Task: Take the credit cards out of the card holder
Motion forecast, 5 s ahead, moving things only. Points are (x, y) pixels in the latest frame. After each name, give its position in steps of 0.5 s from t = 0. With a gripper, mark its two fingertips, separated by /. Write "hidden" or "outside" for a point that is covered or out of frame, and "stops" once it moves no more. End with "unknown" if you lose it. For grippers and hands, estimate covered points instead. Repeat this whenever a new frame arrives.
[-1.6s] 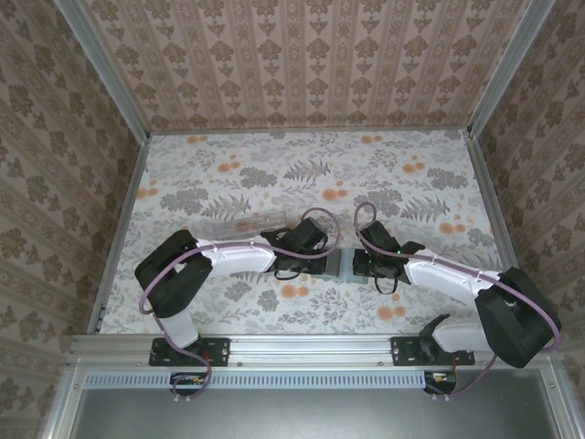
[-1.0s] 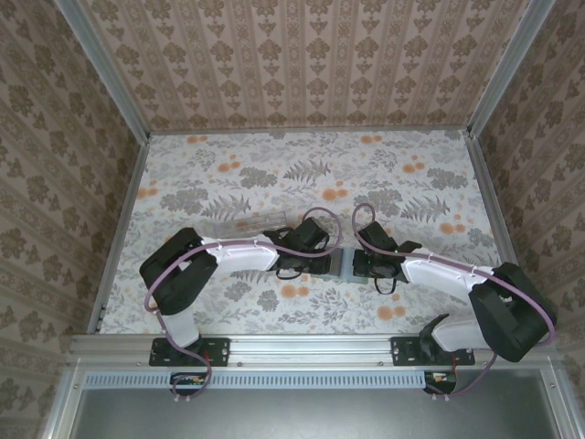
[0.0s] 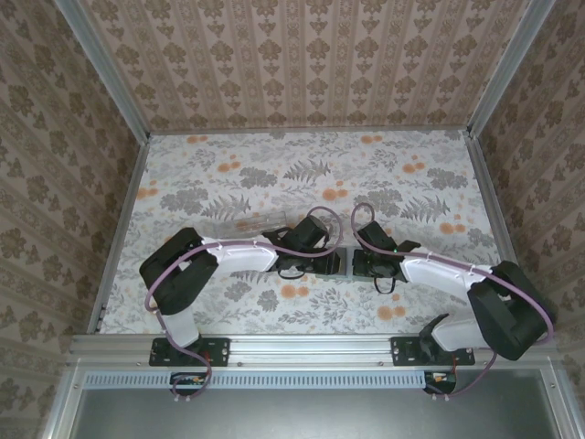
black credit card: (336, 262) (338, 262) (340, 262) (341, 262) (340, 262) (338, 262) (337, 262) (338, 262) (341, 262) (343, 262) (348, 261)
robot's left gripper: (325, 266)/(336, 267) (325, 266)/(336, 267) (328, 267)/(339, 268) (332, 265)/(343, 266) (337, 261)/(347, 262) (327, 263)/(339, 264) (324, 263)/(337, 264) (325, 265)/(337, 266) (331, 266)/(344, 266) (336, 264)/(349, 265) (347, 261)/(359, 262)
robot's right gripper: (359, 266)/(362, 266) (367, 263)/(373, 264) (367, 265)/(372, 266) (367, 265)/(372, 266) (367, 265)/(372, 266) (365, 261)/(376, 264) (368, 268)/(379, 271) stops

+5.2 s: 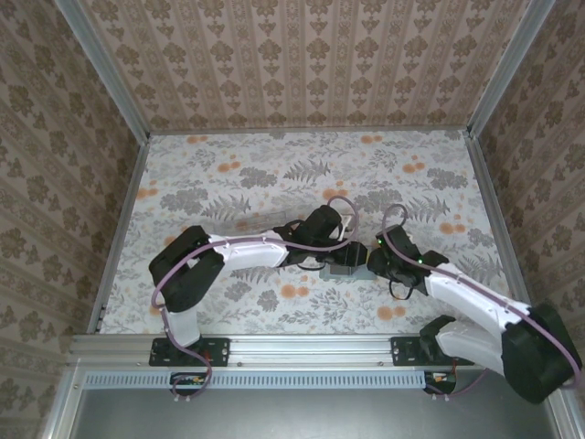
black credit card: (351, 261) (361, 261) (361, 261) (361, 261) (361, 260) (360, 260) (357, 259) (348, 259) (340, 258) (317, 258) (284, 257)
robot's left gripper: (354, 258)/(366, 259) (352, 257)/(363, 258) (345, 257)/(353, 257) (345, 260)/(353, 259) (345, 260)/(352, 260) (348, 261)/(351, 260) (348, 261)/(348, 260) (340, 260)/(340, 260) (334, 257)/(334, 257) (328, 255)/(328, 255) (292, 235)/(292, 235)
robot's right gripper: (374, 262)/(385, 266) (384, 263)/(391, 266) (371, 263)/(375, 264) (370, 266)/(373, 267) (367, 265)/(370, 266) (367, 265)/(370, 266) (367, 265)/(370, 266) (367, 265)/(370, 266) (367, 265)/(370, 266) (367, 261)/(371, 263) (347, 227)/(366, 230)

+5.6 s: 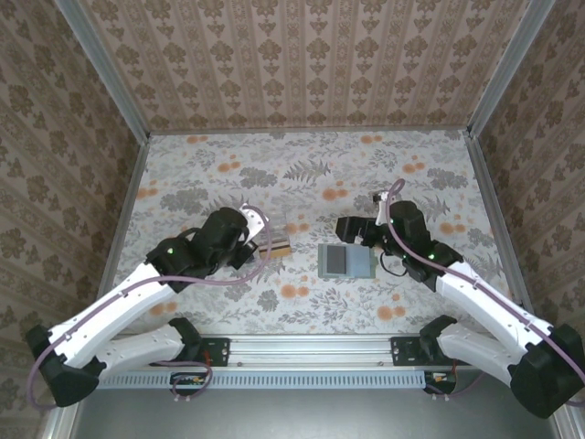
black credit card: (245, 256) (232, 272) (229, 277) (231, 273) (231, 269) (233, 269) (234, 269) (235, 268) (236, 267) (237, 264) (238, 260)
robot's left gripper: (245, 233)/(245, 233) (232, 252)/(232, 252) (230, 265)/(230, 265) (235, 261)/(235, 261) (233, 258)/(233, 258) (235, 259)/(235, 259) (235, 260)/(235, 260) (236, 260)/(236, 262) (233, 254)/(234, 262) (231, 250)/(233, 257) (230, 246)/(232, 254)
robot's right gripper: (338, 222)/(365, 223) (344, 223)/(372, 224) stops

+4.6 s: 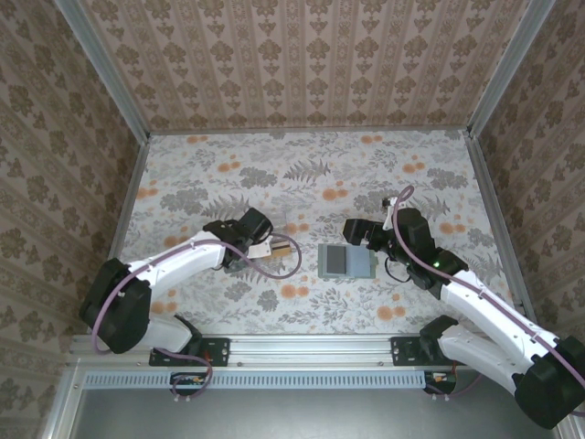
black credit card: (336, 260) (336, 260) (336, 260) (336, 260) (336, 260) (336, 260) (336, 260) (337, 260) (339, 259) (344, 258) (348, 256)
robot's left gripper: (231, 248)/(233, 256) (230, 243)/(232, 251) (218, 214)/(250, 233) (242, 231)/(273, 236) (299, 251)/(324, 255) (316, 257)/(332, 258) (324, 262)/(337, 263) (324, 265)/(338, 265) (330, 264)/(344, 264) (337, 261)/(351, 261) (342, 259)/(356, 259)
robot's right gripper: (347, 224)/(375, 227) (347, 224)/(375, 228) (348, 226)/(376, 230) (355, 240)/(385, 244) (361, 251)/(374, 253) (362, 258)/(367, 259) (363, 263)/(368, 264) (362, 264)/(367, 265) (362, 264)/(367, 265) (362, 264)/(368, 265) (371, 256)/(381, 260)

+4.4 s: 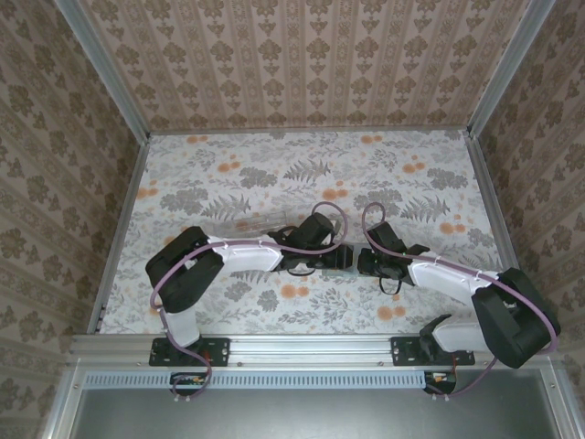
black credit card: (344, 258) (347, 257) (351, 255) (356, 254) (363, 254) stops
robot's left gripper: (336, 261)/(350, 261) (342, 259)/(355, 259) (343, 261)/(356, 261) (356, 256)/(369, 257) (364, 254)/(377, 255) (355, 251)/(368, 251) (346, 252)/(353, 252) (345, 258)/(353, 258) (348, 259)/(355, 258) (353, 259)/(354, 259) (350, 259)/(350, 259)
robot's right gripper: (362, 264)/(367, 265) (369, 258)/(378, 260) (377, 265)/(386, 269) (376, 264)/(384, 268) (377, 264)/(386, 269) (381, 262)/(388, 266) (374, 256)/(378, 257) (372, 258)/(374, 259) stops

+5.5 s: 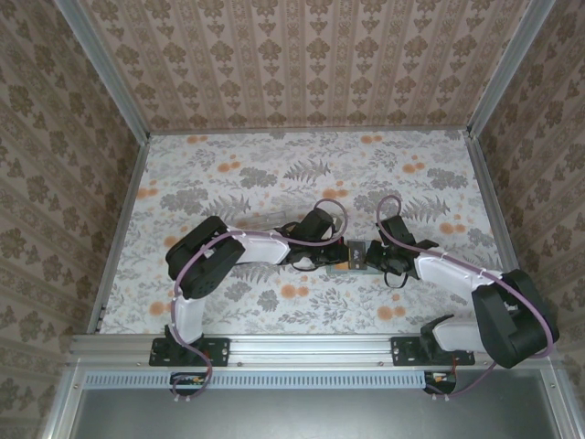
black credit card: (356, 255) (356, 255) (356, 255) (352, 255) (345, 255) (332, 253) (319, 244) (283, 248) (246, 264) (232, 277) (230, 273)
robot's left gripper: (347, 259)/(347, 259) (347, 259)/(347, 259) (347, 259)/(347, 259) (342, 259)/(342, 259) (338, 259)/(338, 259) (328, 256)/(328, 256) (319, 248)/(319, 248) (284, 238)/(284, 238) (248, 243)/(248, 243) (233, 266)/(233, 266) (230, 259)/(230, 259)
robot's right gripper: (371, 259)/(372, 260) (362, 254)/(363, 254) (365, 255)/(366, 256) (366, 256)/(367, 256) (367, 256)/(367, 256) (368, 256)/(368, 256) (364, 245)/(366, 246) (356, 245)/(361, 247) (338, 232)/(362, 236) (344, 230)/(371, 233) (345, 230)/(371, 233)

